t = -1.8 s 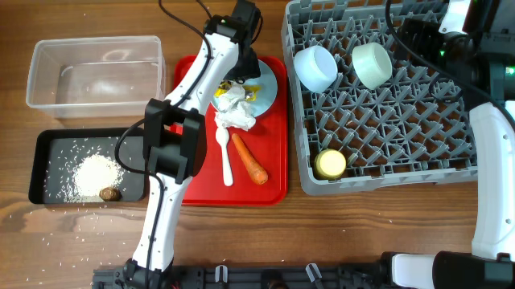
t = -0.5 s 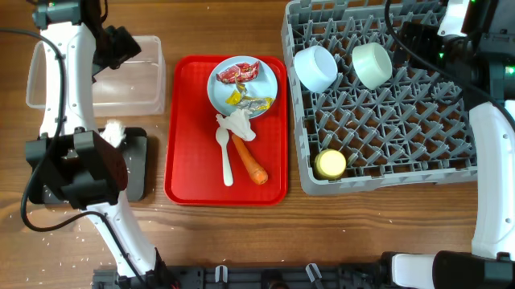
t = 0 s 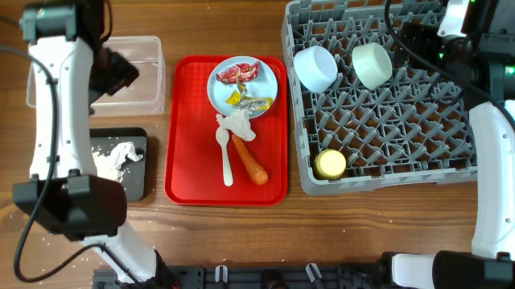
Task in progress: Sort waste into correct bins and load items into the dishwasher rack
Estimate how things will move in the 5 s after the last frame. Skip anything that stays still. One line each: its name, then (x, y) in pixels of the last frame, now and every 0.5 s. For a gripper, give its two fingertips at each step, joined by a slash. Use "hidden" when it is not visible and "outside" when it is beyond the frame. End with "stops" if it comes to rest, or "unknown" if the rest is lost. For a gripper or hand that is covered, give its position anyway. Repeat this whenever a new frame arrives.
crumpled white napkin: (122, 154) (126, 157) (126, 159) (112, 92) stops
crumpled white napkin: (237, 125) (237, 125) (237, 125) (237, 125) (239, 128) (240, 128) (198, 115) (113, 95) stops
yellow foil wrapper: (249, 100) (249, 100) (249, 100) (249, 100) (249, 100) (248, 101) (246, 103) (246, 103) (245, 106) (225, 103) (126, 90)
robot's left gripper: (99, 108)/(130, 85) (115, 163)/(138, 136) (130, 156)/(130, 156) (91, 87)/(116, 63) (212, 91)/(248, 85) (237, 119)/(245, 119) (189, 71)/(189, 71) (114, 69)/(150, 50) (228, 100)/(261, 100) (232, 82)/(232, 82) (102, 67)/(140, 48)
robot's right gripper: (397, 37)/(445, 44) (394, 39)/(441, 46) (393, 42)/(440, 48) (392, 42)/(439, 49) (392, 46)/(438, 52) (391, 48)/(438, 54) stops

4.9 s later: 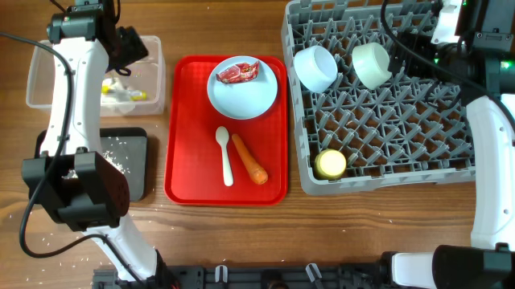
yellow foil wrapper: (124, 92) (137, 81) stops
red wrapper: (238, 72) hidden hidden hidden (121, 173) (125, 175) (123, 172) (102, 140) (76, 100) stops
robot's left gripper: (98, 70)/(133, 54) (226, 65)/(262, 63) (230, 75)/(258, 73) (180, 42)/(180, 42) (102, 86)/(138, 66) (123, 180)/(139, 153) (117, 182)/(117, 182) (98, 93)/(98, 93) (114, 70)/(147, 46) (245, 162)/(282, 155) (253, 168)/(262, 165)

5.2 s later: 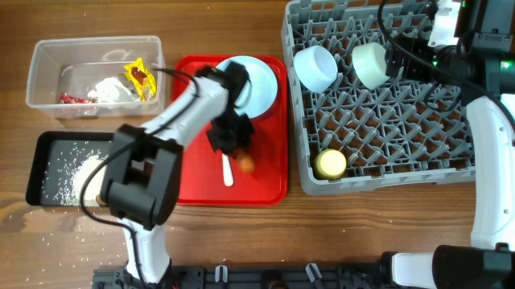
orange carrot: (238, 149) (113, 164) (85, 175) (90, 178) stops
light blue plate: (242, 88) (242, 88) (242, 88) (242, 88) (242, 88) (242, 88) (236, 101) (267, 69) (353, 20) (429, 33) (422, 42)
white plastic spoon: (224, 155) (224, 155) (224, 155) (224, 155) (224, 155) (224, 155) (223, 156) (216, 163) (207, 170) stops
robot's left gripper: (240, 159)/(248, 156) (75, 145)/(81, 136) (92, 197)/(99, 173) (206, 120)/(241, 111) (184, 107)/(221, 96) (109, 120)/(142, 92) stops
robot's right gripper: (386, 55)/(432, 60) (387, 52)/(433, 57) (382, 57)/(426, 62) (382, 57)/(426, 62) (318, 54)/(357, 50) (250, 113)/(274, 107) (255, 105)/(274, 102) (268, 105)/(268, 105) outside (465, 12)/(466, 12) (332, 27)/(380, 10)

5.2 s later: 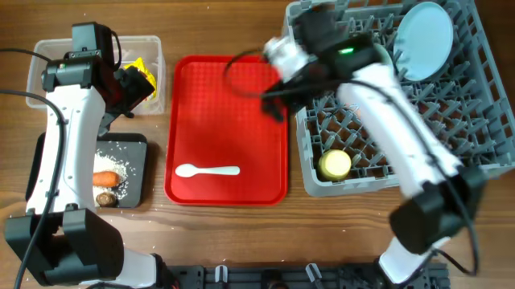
white plastic spoon: (207, 170) (207, 170) (207, 170) (227, 162) (248, 154) (269, 145) (258, 151) (257, 151) (255, 153) (252, 152) (251, 151)
robot's right gripper: (263, 111)/(292, 88) (202, 174)/(204, 137) (182, 185)/(182, 155) (194, 143)/(203, 127) (237, 111)/(268, 107) (244, 119)/(271, 123) (246, 119)/(253, 120) (252, 120)/(266, 121) (245, 133)/(260, 133) (239, 116)/(253, 116) (256, 101)/(279, 95)

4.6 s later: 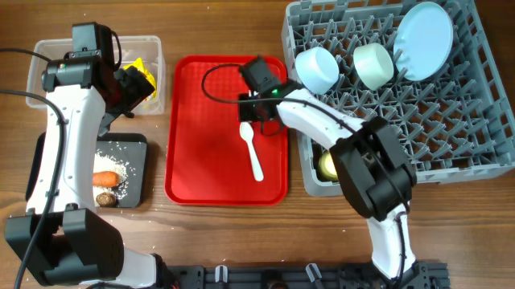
white plastic spoon: (251, 151) (251, 151) (253, 150) (271, 135) (319, 100) (360, 121) stops
robot's left gripper: (110, 121)/(143, 93) (110, 121)/(143, 93) (110, 121)/(143, 93) (110, 121)/(143, 93) (110, 121)/(143, 93) (110, 121)/(143, 93) (110, 121)/(143, 93) (110, 121)/(143, 93) (110, 121)/(143, 93) (110, 121)/(143, 93) (103, 72)/(140, 48)
robot's right gripper: (241, 110)/(256, 110) (246, 144)/(266, 135) (251, 145)/(260, 140) (264, 139)/(266, 138) (333, 75)/(334, 75) (353, 94)/(387, 88) (370, 55)/(416, 64) (395, 106)/(441, 117) (377, 145)/(415, 150) stops

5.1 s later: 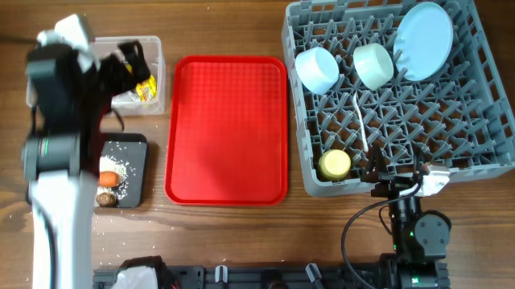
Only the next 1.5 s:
robot's left gripper: (95, 62)/(138, 46) (122, 149)/(164, 145) (123, 156)/(164, 150) (123, 156)/(164, 150)

